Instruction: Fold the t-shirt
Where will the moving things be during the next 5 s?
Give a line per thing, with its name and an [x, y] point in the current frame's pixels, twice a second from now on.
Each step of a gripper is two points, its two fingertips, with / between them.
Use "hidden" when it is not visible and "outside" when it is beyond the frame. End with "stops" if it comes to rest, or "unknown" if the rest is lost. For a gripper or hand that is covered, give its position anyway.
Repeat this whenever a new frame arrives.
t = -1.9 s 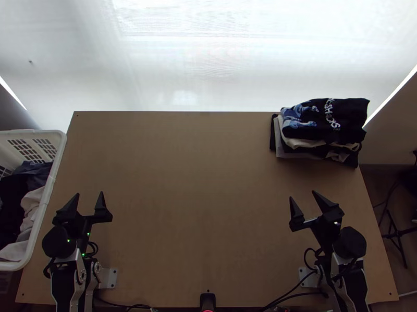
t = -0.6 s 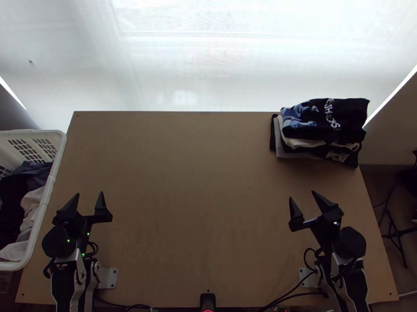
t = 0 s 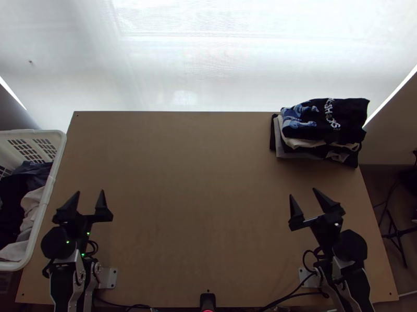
white printed t-shirt: [30, 207] [30, 207] [30, 207] [30, 207] [30, 207] [29, 206] [18, 200] [29, 160] [51, 151] [93, 169] [108, 181]
robot's left gripper: [81, 192]/[106, 191] [19, 167]/[47, 154] outside [14, 226]/[30, 208] [36, 225]/[49, 209] [33, 211]/[35, 209] outside outside outside [95, 92]/[95, 92] [172, 135]/[172, 135]
robot's right gripper: [287, 196]/[311, 188] [308, 155]/[337, 154] [314, 123]/[344, 124] [309, 132]/[340, 128] [311, 139]/[342, 135] [309, 145]/[339, 139] [310, 142]/[341, 137] [307, 145]/[337, 140] [303, 155]/[331, 150] [304, 155]/[333, 149] [307, 154]/[337, 149]

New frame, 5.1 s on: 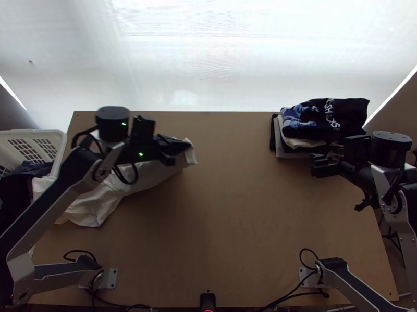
white printed t-shirt: [109, 183] [149, 198] [165, 199] [175, 200] stops
robot's left gripper: [189, 145]/[189, 145] [248, 182]/[248, 182] [273, 170]/[284, 185] [213, 131]/[231, 148] [155, 129]/[175, 141] [142, 127]/[163, 138] [135, 124]/[157, 135] [133, 123]/[154, 133] [131, 122]/[153, 132] [122, 128]/[144, 136] [104, 169]/[123, 172]
robot's right gripper: [307, 154]/[337, 149] [305, 159]/[333, 154] [312, 159]/[341, 156] [299, 178]/[325, 175] [277, 218]/[297, 217] [271, 215]/[290, 215] [271, 210]/[288, 212] [269, 211]/[285, 213] [269, 210]/[279, 210] [273, 210]/[275, 210] [276, 208]/[277, 208]

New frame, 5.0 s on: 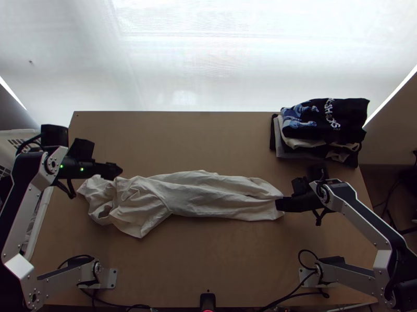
white printed t-shirt: [175, 200] [175, 200] [175, 200] [175, 199] [176, 199] [177, 198] [184, 183] [198, 177] [213, 170] [225, 159] [229, 126]
robot's left gripper: [104, 169]/[123, 172] [105, 191]/[123, 197] [111, 190]/[128, 197] [112, 188]/[129, 194] [113, 191]/[127, 194] [123, 192]/[124, 192] [91, 162]/[91, 162] [64, 143]/[65, 143] [39, 117]/[39, 117] [19, 102]/[19, 102] [64, 48]/[64, 48]
robot's right gripper: [276, 208]/[277, 208] [278, 208]/[279, 208] [281, 207]/[282, 207] [283, 206]/[283, 206] [283, 206]/[283, 206] [285, 205]/[285, 205] [308, 170]/[308, 170] [352, 132]/[353, 132] outside outside outside

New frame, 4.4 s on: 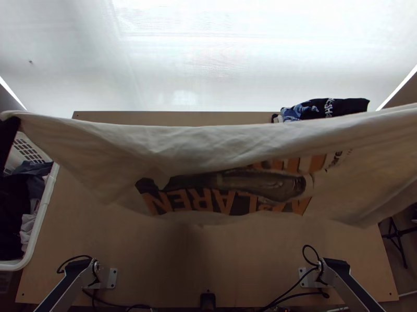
white printed t-shirt: [225, 165] [228, 133] [231, 100] [238, 123] [224, 180] [215, 211] [216, 205] [217, 199] [213, 180] [209, 166] [207, 168]
robot's left gripper: [22, 110]/[23, 110] [53, 53]/[53, 53] [77, 40]/[77, 40] [80, 89]/[81, 89] [69, 126]/[69, 126] [22, 164]/[22, 164] [0, 198]/[0, 198] [63, 132]/[63, 132] [99, 101]/[99, 101] [120, 109]/[120, 108] [130, 105]/[130, 105]
robot's right gripper: outside outside [409, 2]/[409, 2] outside outside outside outside outside [333, 102]/[333, 102] [302, 95]/[302, 95] [288, 90]/[288, 90]

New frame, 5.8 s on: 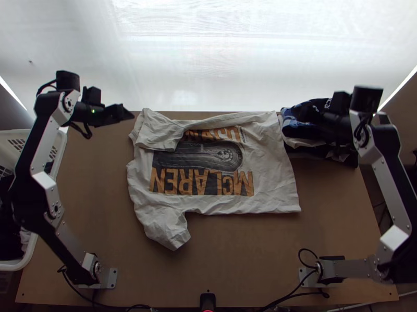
white printed t-shirt: [207, 171] [207, 171] [207, 171] [207, 171] [207, 171] [207, 171] [207, 171] [207, 170] [207, 170] [207, 169] [210, 157]
robot's left gripper: [120, 122]/[135, 118] [119, 178]/[135, 178] [121, 200]/[137, 201] [125, 210]/[141, 212] [124, 208]/[140, 210] [122, 208]/[139, 210] [121, 215]/[137, 214] [131, 207]/[146, 207] [134, 208]/[149, 210] [138, 209]/[150, 210] [136, 190]/[136, 190]
robot's right gripper: [289, 108]/[309, 116] [289, 179]/[306, 189] [288, 199]/[305, 210] [286, 203]/[302, 214] [283, 203]/[298, 212] [289, 206]/[292, 207] [292, 205]/[292, 205] [293, 205]/[293, 205] [295, 204]/[295, 204] [295, 203]/[296, 203] [304, 186]/[304, 186]

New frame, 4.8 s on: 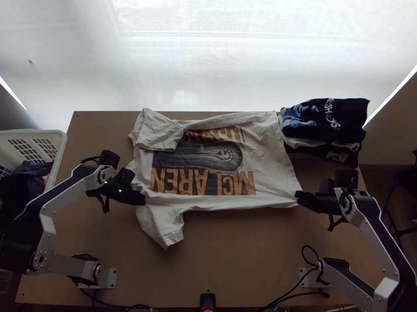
white printed t-shirt: [207, 168] [215, 141] [236, 148] [216, 244] [210, 271] [213, 230] [208, 211] [198, 186] [194, 186] [193, 195] [192, 199]
robot's left gripper: [143, 205]/[143, 205] [112, 154]/[112, 154] [90, 116]/[90, 116] outside [51, 201]/[51, 202] [130, 174]/[130, 174] [125, 149]/[125, 149] [115, 133]/[115, 133] [117, 139]/[117, 139] [118, 149]/[118, 149] [124, 169]/[124, 169]
robot's right gripper: [298, 201]/[298, 201] [327, 148]/[327, 149] [408, 89]/[408, 89] outside outside [330, 172]/[330, 172] [325, 142]/[325, 142] [310, 116]/[310, 116] [292, 122]/[292, 122] [280, 141]/[280, 141] [275, 149]/[275, 149]

